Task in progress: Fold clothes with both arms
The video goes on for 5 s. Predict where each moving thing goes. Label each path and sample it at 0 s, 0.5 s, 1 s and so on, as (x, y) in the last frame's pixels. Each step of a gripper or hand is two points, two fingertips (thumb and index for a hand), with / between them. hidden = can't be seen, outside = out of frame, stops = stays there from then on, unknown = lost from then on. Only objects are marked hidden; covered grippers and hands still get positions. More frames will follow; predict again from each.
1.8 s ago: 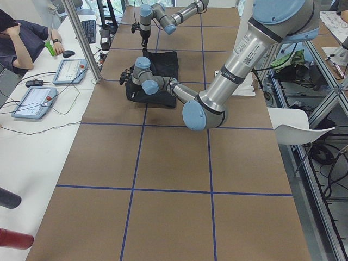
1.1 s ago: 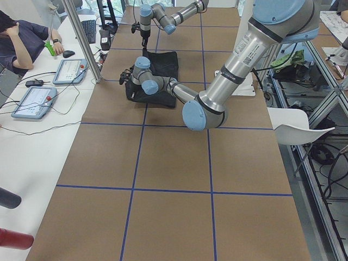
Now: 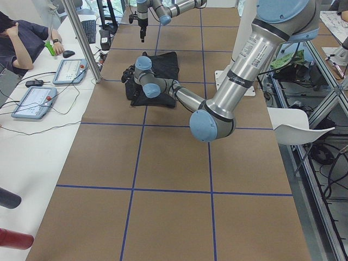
black garment: (154, 80) (154, 80) (154, 80) (154, 80) (154, 80) (152, 83) (148, 88) (145, 90) (142, 91) (139, 92) (138, 92)
robot's left gripper: (134, 101)/(139, 90) (157, 105)/(162, 94) (171, 108)/(175, 97) (172, 107)/(174, 100) (173, 104)/(173, 102) (170, 104)/(170, 104) (147, 114)/(147, 114) (118, 120)/(118, 119) (105, 116)/(105, 116) (99, 112)/(104, 108) (103, 117)/(113, 108)
robot's right gripper: (143, 43)/(145, 37) (147, 41)/(148, 35) (147, 40)/(148, 35) (147, 40)/(148, 35) (147, 40)/(148, 35) (146, 40)/(147, 35) (146, 40)/(147, 35) (146, 40)/(147, 35) (146, 40)/(147, 35) (146, 42)/(148, 37) (147, 50)/(150, 45)

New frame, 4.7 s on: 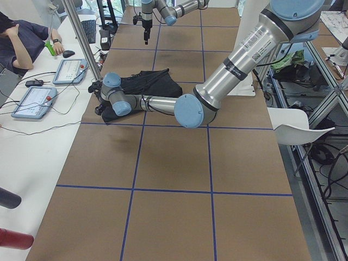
black garment: (138, 92) (138, 92) (138, 92) (138, 92) (138, 92) (138, 92) (138, 92) (138, 92) (142, 91) (151, 89) (158, 86)
robot's left gripper: (100, 114)/(108, 107) (105, 119)/(115, 110) (109, 125)/(118, 115) stops
robot's right gripper: (147, 45)/(149, 40) (147, 55)/(150, 50) (147, 67)/(152, 62) (152, 74)/(157, 69) (155, 74)/(160, 69) (156, 74)/(160, 69) (157, 74)/(160, 71) (158, 74)/(160, 72) (160, 72)/(160, 72) (175, 70)/(175, 70) (186, 70)/(186, 69)

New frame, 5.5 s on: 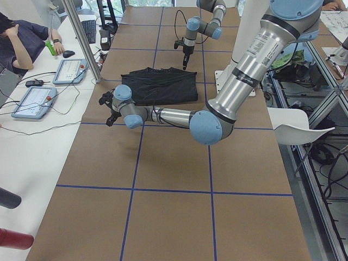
human hand on the left: (14, 27)/(18, 24) (14, 27)/(18, 24) (14, 27)/(18, 24) (14, 27)/(18, 24) (14, 27)/(18, 24) (14, 27)/(18, 24) (14, 27)/(18, 24) (14, 27)/(18, 24) (14, 27)/(18, 24) (13, 27)/(16, 26) (12, 28)/(9, 29)
robot's right gripper: (183, 70)/(184, 66) (184, 73)/(183, 66) (183, 79)/(180, 71) (183, 79)/(180, 72) (182, 78)/(178, 71) (179, 72)/(176, 67) (182, 69)/(179, 64) (186, 73)/(183, 68) (191, 75)/(188, 71) (192, 76)/(189, 72) (193, 76)/(191, 73)

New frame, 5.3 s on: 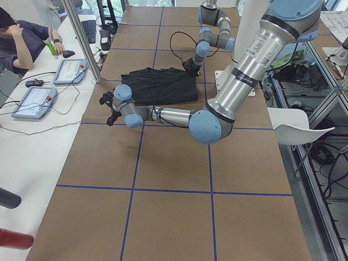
human hand on the left: (12, 28)/(5, 31) (12, 28)/(5, 31) (12, 28)/(5, 30) (11, 27)/(5, 29) (10, 27)/(4, 27) (9, 26)/(3, 24) (10, 26)/(9, 24) (10, 26)/(14, 23) stops
robot's right gripper: (193, 76)/(191, 73) (191, 74)/(190, 73) (189, 72)/(189, 72) (193, 65)/(193, 65) (191, 67)/(191, 67) (195, 77)/(192, 71) (196, 79)/(191, 71) (193, 76)/(191, 73) (192, 73)/(192, 73) (191, 70)/(191, 69) (198, 62)/(197, 61)

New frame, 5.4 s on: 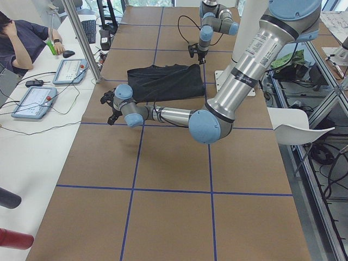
robot's left gripper: (112, 123)/(122, 113) (118, 120)/(126, 109) (138, 109)/(142, 97) (170, 99)/(170, 86) (195, 95)/(192, 83) (201, 94)/(195, 83) (206, 95)/(200, 85) (206, 94)/(202, 86) (205, 93)/(202, 88) (204, 93)/(202, 87) (203, 91)/(203, 89)
robot's right gripper: (199, 64)/(198, 60) (191, 65)/(190, 56) (184, 64)/(186, 58) (183, 56)/(187, 52) (182, 53)/(186, 50) stops

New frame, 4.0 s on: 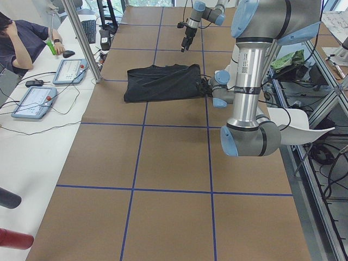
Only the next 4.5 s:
robot's right gripper: (182, 52)/(186, 50) (182, 52)/(186, 50) (182, 53)/(186, 51) (187, 57)/(191, 55) (190, 68)/(194, 65) (189, 71)/(193, 68) (190, 72)/(194, 69) (190, 73)/(193, 71) (191, 72)/(191, 72) (193, 70)/(193, 70)

